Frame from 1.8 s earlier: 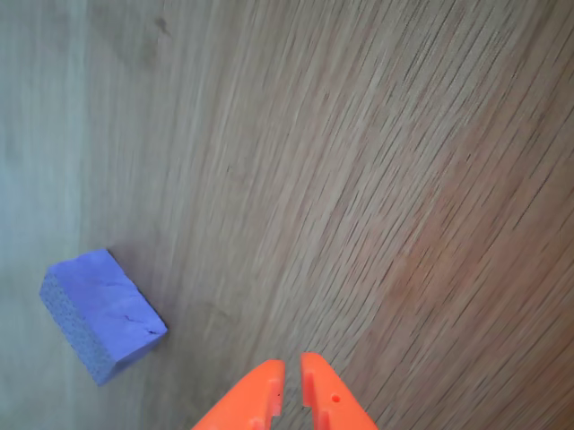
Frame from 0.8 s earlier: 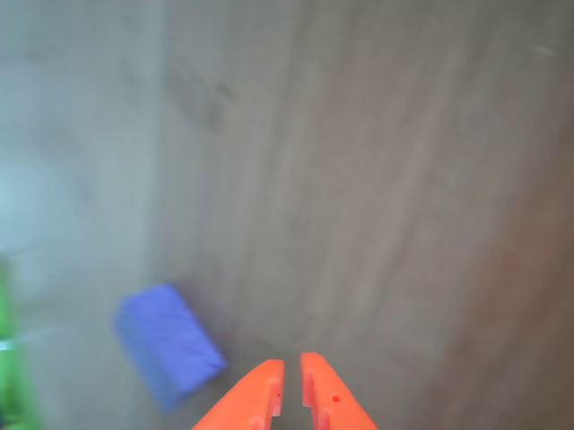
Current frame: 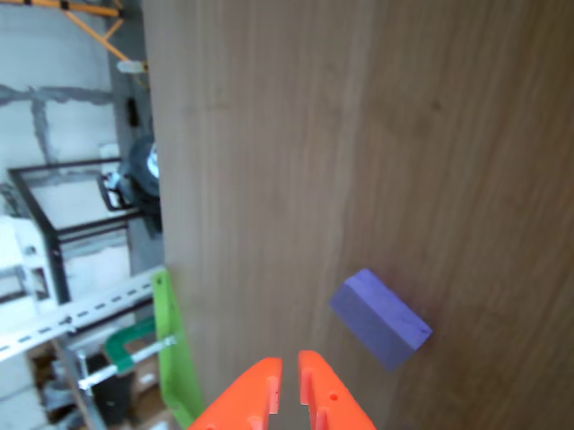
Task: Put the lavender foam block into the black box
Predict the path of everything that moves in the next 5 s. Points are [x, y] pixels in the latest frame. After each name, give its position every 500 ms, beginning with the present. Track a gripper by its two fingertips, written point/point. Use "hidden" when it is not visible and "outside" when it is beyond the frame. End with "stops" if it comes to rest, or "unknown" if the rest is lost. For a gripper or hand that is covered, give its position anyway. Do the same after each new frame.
lavender foam block: [380, 318] [362, 244] [343, 170] [325, 193] [306, 215] [312, 233] [303, 231] [286, 218] [275, 216] [265, 213] [256, 214]
orange gripper: [275, 358]/[305, 351] [278, 361]/[307, 354] [281, 363]/[309, 357] [280, 363]/[309, 357] [280, 364]/[309, 357] [277, 362]/[309, 356] [278, 362]/[309, 355] [272, 361]/[310, 355] [228, 359]/[310, 354] [183, 357]/[310, 353] [144, 355]/[309, 352]

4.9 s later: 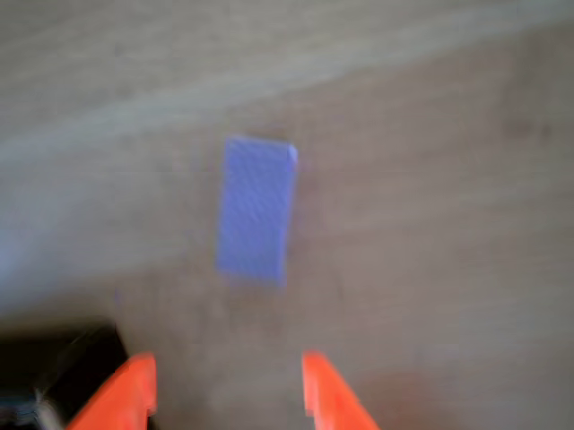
lavender foam block: [257, 211] [255, 225] [251, 253] [245, 291] [239, 330] [245, 345] [258, 346] [266, 346] [266, 343] hidden hidden
orange gripper: [148, 355]/[309, 353] [127, 357]/[309, 350] [129, 358]/[309, 350] [147, 358]/[309, 350] [165, 358]/[310, 351] [183, 359]/[312, 353] [201, 360]/[314, 355] [212, 361]/[315, 356] [213, 361]/[314, 355] [231, 361]/[312, 354] [253, 360]/[310, 354]

